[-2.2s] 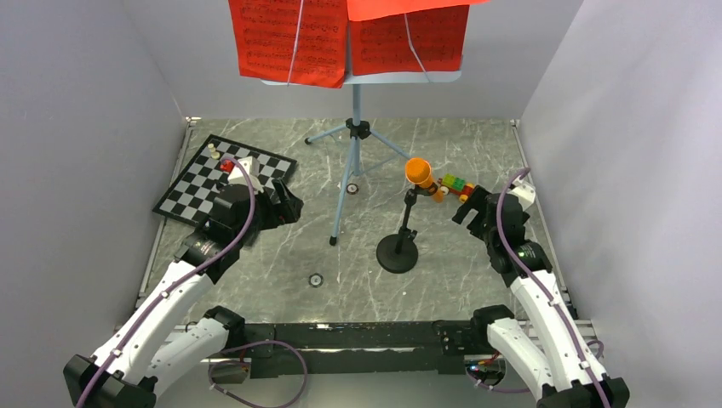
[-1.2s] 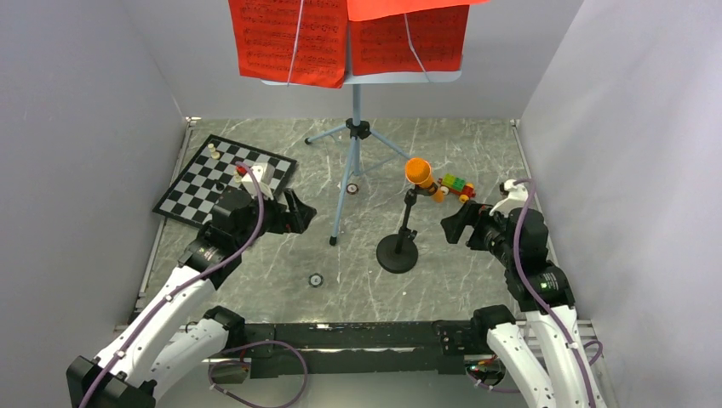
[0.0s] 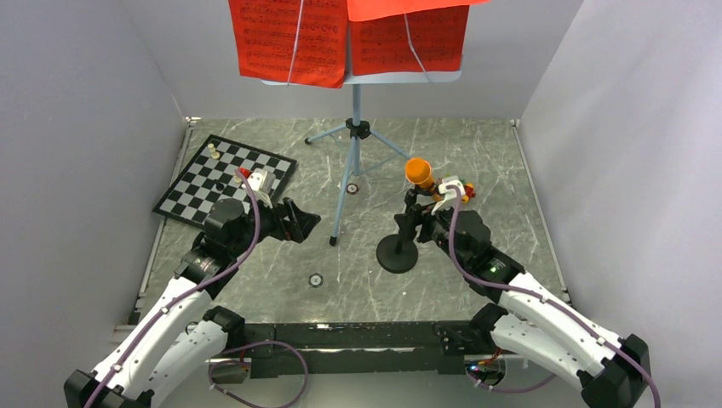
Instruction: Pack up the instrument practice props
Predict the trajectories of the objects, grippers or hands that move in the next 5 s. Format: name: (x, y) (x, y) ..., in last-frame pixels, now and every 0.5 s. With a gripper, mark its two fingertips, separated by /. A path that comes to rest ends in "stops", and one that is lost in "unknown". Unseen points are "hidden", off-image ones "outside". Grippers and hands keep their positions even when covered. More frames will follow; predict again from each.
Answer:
orange toy microphone: (425, 178) (427, 176) (417, 180) (395, 189) (374, 196) (357, 200) (360, 196) (375, 197) (362, 194) (356, 195) (355, 197)
black round-base microphone stand: (400, 236) (401, 235) (397, 239) (386, 247) (373, 253) (362, 256) (361, 255) (362, 260) (355, 256) stops
robot's right gripper: (396, 215)/(418, 208) (397, 212)/(404, 209) (397, 214)/(400, 212) (376, 226)/(379, 223) (365, 238)/(369, 234) (343, 236)/(346, 233) (349, 234)/(353, 231) (356, 236)/(359, 234) (345, 232)/(348, 230) (335, 241)/(353, 226) (349, 250)/(376, 230)

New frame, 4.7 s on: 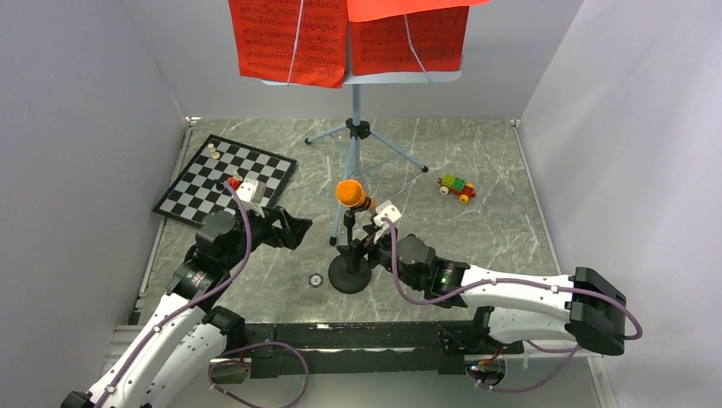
robot's left gripper: (283, 211)/(310, 220) (298, 206)/(320, 222) (326, 222)/(338, 249) (344, 218)/(354, 239) (350, 219)/(356, 230) stops
robot's right gripper: (338, 246)/(362, 227) (364, 244)/(391, 230) (376, 237)/(399, 233) (374, 241)/(396, 237) (370, 245)/(389, 240) (364, 248)/(377, 241) (354, 252)/(367, 242) (352, 252)/(361, 245) (348, 252)/(349, 251) stops

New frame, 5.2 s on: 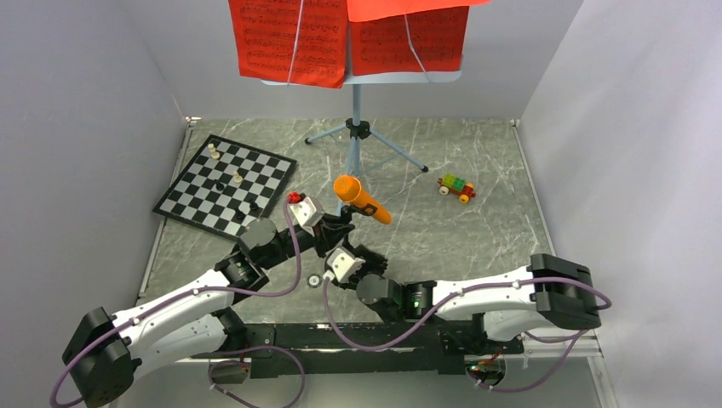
robot's right gripper: (348, 259)/(359, 245) (366, 238)/(395, 223) (360, 241)/(375, 243) (351, 242)/(357, 247) (346, 244)/(350, 248) (348, 245)/(349, 246) (348, 250)/(350, 252) (346, 252)/(350, 251) (350, 249)/(357, 246) (353, 252)/(363, 247) (366, 256)/(384, 250)

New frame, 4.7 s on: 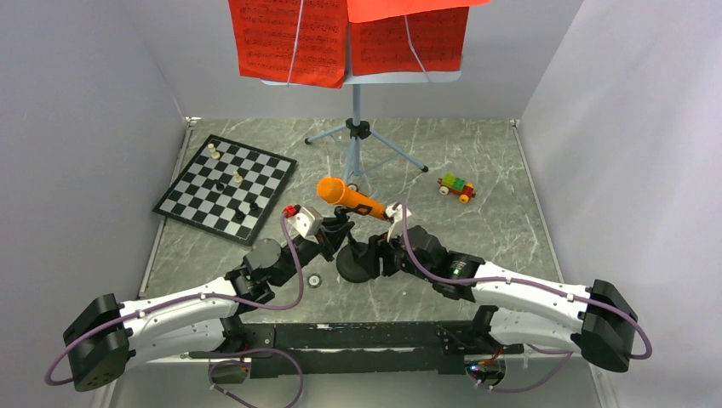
orange toy microphone: (352, 200) (358, 197) (362, 194) (365, 196) (367, 199) (368, 201) (373, 204) (377, 217) (369, 219) stops
robot's left gripper: (351, 219)/(353, 222) (353, 218)/(356, 220) (355, 216)/(358, 218) (357, 216)/(361, 218) (360, 222)/(363, 224) (361, 225)/(364, 227) (364, 226)/(367, 228) (363, 236)/(367, 239) (347, 232)/(372, 253) (347, 232)/(369, 253) (358, 228)/(369, 239)
robot's right gripper: (358, 259)/(374, 251) (366, 254)/(383, 250) (360, 247)/(372, 246) (360, 245)/(362, 244) (362, 246)/(363, 245) (359, 253)/(368, 246) (377, 239)/(405, 228) (382, 239)/(410, 231) stops

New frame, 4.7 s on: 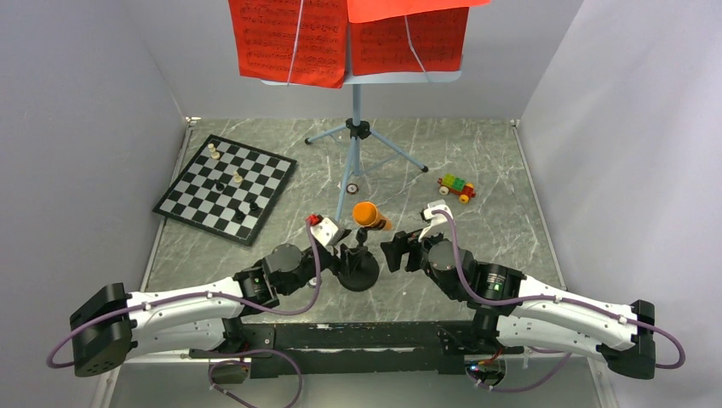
orange toy microphone: (371, 218) (369, 221) (367, 225) (365, 229) (365, 229) (366, 227) (369, 222) (385, 213) (408, 202) (413, 213) (407, 222)
robot's left gripper: (351, 231)/(367, 246) (363, 226)/(370, 233) (365, 230)/(370, 235) (361, 239)/(366, 244) (361, 239)/(366, 245) (362, 240)/(366, 245) (362, 239)/(367, 244) (364, 240)/(369, 245) (358, 240)/(370, 252) (349, 236)/(369, 257) (331, 236)/(354, 259)
robot's right gripper: (383, 242)/(409, 233) (382, 243)/(408, 234) (379, 243)/(407, 230) (368, 240)/(395, 221) (362, 237)/(384, 217) (358, 233)/(378, 215) (362, 227)/(372, 218) (388, 206)/(401, 201) (403, 195)/(417, 191) (407, 211)/(420, 207) (411, 222)/(423, 218)

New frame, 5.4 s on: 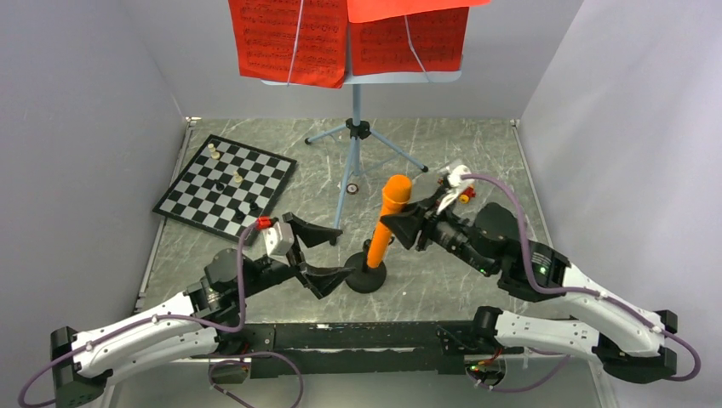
orange toy microphone: (388, 219) (366, 225) (344, 230) (321, 235) (268, 229) (232, 231) (227, 245) (224, 248) (222, 246) stops
robot's left gripper: (343, 232)/(357, 266) (350, 231)/(360, 268) (342, 231)/(355, 267) (350, 245)/(354, 256) (275, 228)/(285, 227) (236, 247)/(243, 239) (232, 259)/(237, 249) (227, 256)/(239, 232) (237, 246)/(257, 222) (326, 237)/(349, 254) (350, 245)/(366, 269)
robot's right gripper: (381, 216)/(392, 209) (347, 225)/(356, 217) (332, 231)/(337, 221) (323, 239)/(330, 224) (332, 236)/(355, 213) (343, 239)/(366, 213) (354, 242)/(377, 216) (359, 240)/(383, 214) (361, 238)/(386, 213) (394, 217)/(426, 204) (405, 219)/(437, 211)

